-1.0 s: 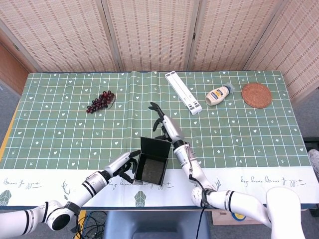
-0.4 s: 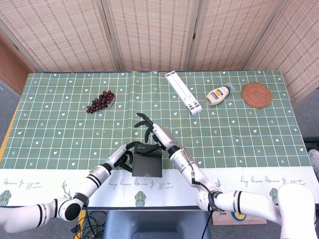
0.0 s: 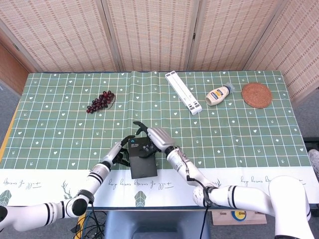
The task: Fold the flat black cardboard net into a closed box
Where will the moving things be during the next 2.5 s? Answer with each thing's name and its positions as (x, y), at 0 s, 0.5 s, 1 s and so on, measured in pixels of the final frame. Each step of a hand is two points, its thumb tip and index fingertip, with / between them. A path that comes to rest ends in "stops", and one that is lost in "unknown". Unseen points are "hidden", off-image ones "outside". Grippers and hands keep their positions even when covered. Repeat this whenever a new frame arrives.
black cardboard box: (143, 158) (142, 159) (142, 157) (141, 150) (143, 150) (146, 152)
left robot hand: (134, 167)/(135, 136) (127, 167)/(125, 135) (114, 164)/(111, 131) (108, 166)/(107, 131) (105, 164)/(104, 128) (83, 160)/(81, 124)
right robot hand: (140, 156)/(136, 134) (139, 160)/(129, 131) (143, 165)/(131, 141) (143, 159)/(135, 146) (146, 158)/(139, 146) (197, 146)/(188, 129)

